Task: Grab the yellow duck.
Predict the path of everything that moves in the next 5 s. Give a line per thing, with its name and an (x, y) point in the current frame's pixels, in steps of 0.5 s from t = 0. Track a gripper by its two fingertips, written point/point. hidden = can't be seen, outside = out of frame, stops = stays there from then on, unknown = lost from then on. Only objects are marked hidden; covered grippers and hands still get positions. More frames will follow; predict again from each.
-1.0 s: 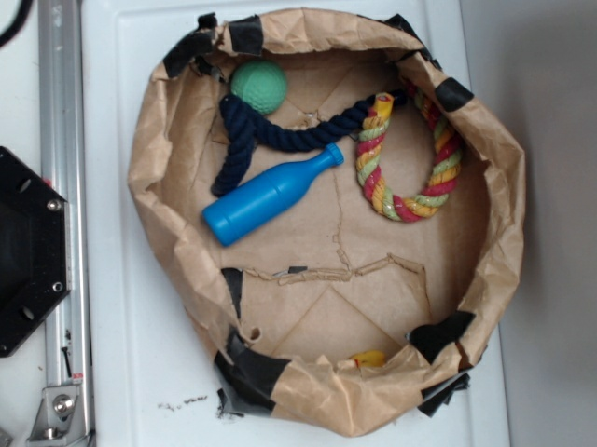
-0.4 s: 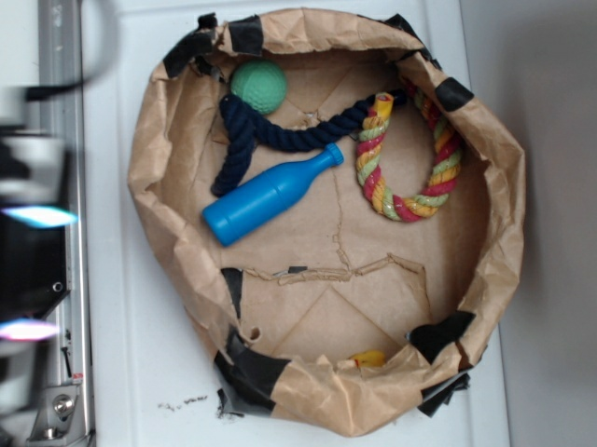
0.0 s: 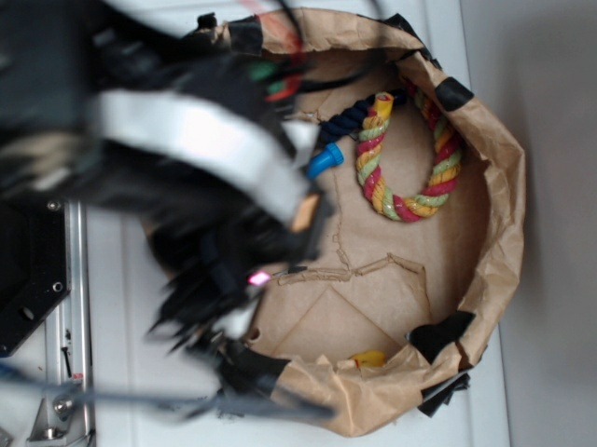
yellow rubber duck: (368, 369) (367, 369) (365, 370) (362, 369) (377, 370) (380, 368) (383, 366) (383, 366) (383, 366) (391, 371) (384, 373)
black robot gripper: (267, 277)/(308, 196) (360, 261)/(399, 208) (349, 352)/(414, 292) (349, 366)/(411, 317) (370, 360)/(412, 328) (371, 270)/(399, 242) (372, 179)/(385, 156) (372, 262)/(409, 221) (365, 359)/(426, 307) (379, 362)/(430, 323) (368, 361)/(397, 339)

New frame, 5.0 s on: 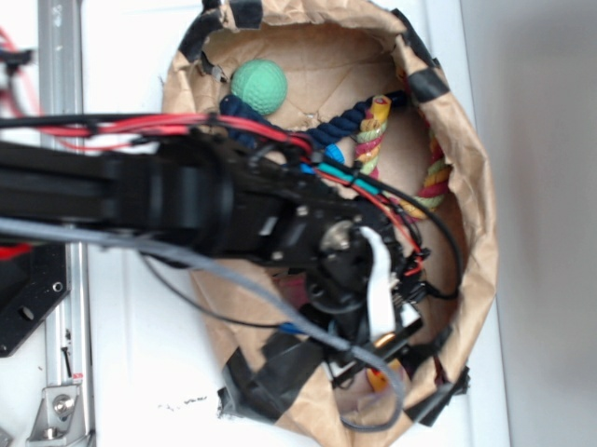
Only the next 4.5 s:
yellow rubber duck: (384, 373) (384, 367) (384, 367) (384, 368) (385, 371) hidden (382, 386) (383, 387) (383, 387) hidden
black robot gripper: (368, 361)/(397, 339) (376, 258)/(401, 223) (369, 246)/(392, 222) (361, 338)/(421, 283) (368, 362)/(427, 322) (358, 382)/(416, 347) (362, 387)/(410, 359) (367, 387)/(404, 366) (365, 334)/(398, 311) (360, 199)/(385, 172)

